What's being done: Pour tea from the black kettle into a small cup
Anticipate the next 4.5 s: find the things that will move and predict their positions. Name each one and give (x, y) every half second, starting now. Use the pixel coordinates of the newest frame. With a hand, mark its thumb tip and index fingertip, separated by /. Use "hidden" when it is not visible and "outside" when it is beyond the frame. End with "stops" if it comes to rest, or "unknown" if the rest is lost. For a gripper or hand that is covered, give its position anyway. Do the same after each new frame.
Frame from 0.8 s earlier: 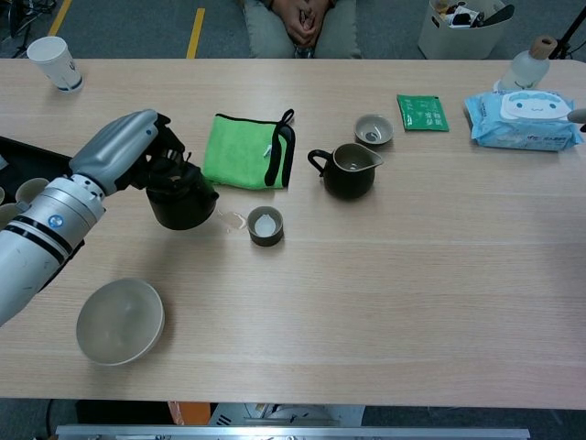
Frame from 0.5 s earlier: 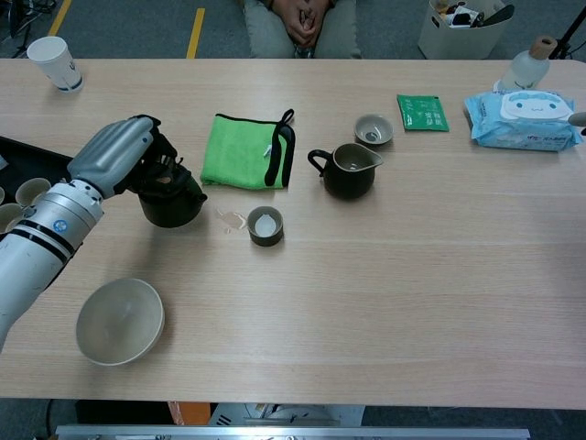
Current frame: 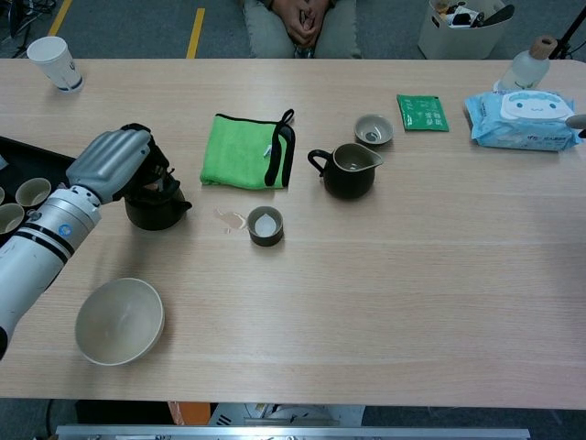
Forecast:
left robot hand: (162, 183)/(165, 172) (159, 186)/(162, 175) (154, 184)/(157, 174) (166, 179)/(156, 174) (176, 170)/(159, 174) (174, 154)/(167, 163) (170, 150)/(164, 127) (166, 154)/(160, 111) (88, 173)/(92, 85) (0, 174)/(16, 86)
right robot hand: (566, 121)/(579, 135) (568, 121)/(580, 134) (568, 120)/(580, 134) (568, 120)/(581, 133) (567, 119)/(580, 132) (570, 116)/(581, 130) (568, 114)/(580, 127) (575, 109)/(584, 123) outside outside
human hand on the left: (310, 14)/(311, 34) (311, 14)/(312, 34) (312, 13)/(312, 34) (311, 14)/(310, 37) (312, 18)/(311, 41) (325, 36)/(323, 56) (309, 57)/(311, 67) (319, 48)/(313, 59) (333, 34)/(329, 56) (321, 42)/(313, 59)
human hand on the right: (308, 20)/(305, 43) (309, 20)/(306, 43) (309, 19)/(306, 43) (307, 21)/(304, 45) (308, 26)/(306, 48) (320, 40)/(323, 55) (332, 56)/(326, 67) (322, 49)/(322, 60) (331, 40)/(331, 56) (320, 45)/(320, 59)

